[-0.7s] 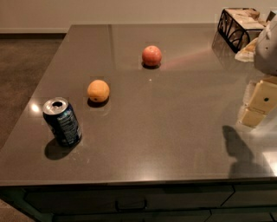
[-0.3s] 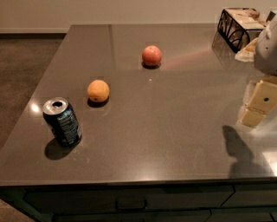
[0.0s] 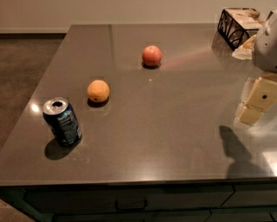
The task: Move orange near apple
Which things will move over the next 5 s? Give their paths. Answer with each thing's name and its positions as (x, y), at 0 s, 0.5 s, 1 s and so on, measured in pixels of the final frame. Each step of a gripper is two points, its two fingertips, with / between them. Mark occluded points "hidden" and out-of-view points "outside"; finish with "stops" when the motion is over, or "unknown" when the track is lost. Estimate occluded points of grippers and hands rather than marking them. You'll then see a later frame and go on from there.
orange: (99, 91) (99, 91) (99, 91) (99, 91) (99, 91) (99, 91) (99, 91) (99, 91) (101, 90) (111, 85) (134, 77)
robot gripper: (240, 124)/(234, 55) (196, 113)/(200, 49) (164, 108)/(172, 50) (137, 107)/(148, 53) (110, 107)/(125, 57) (96, 107)/(113, 59) (87, 106)/(105, 60) (83, 104)/(100, 67) (90, 97)/(102, 73) (102, 89)/(113, 74) (126, 81)/(135, 66)

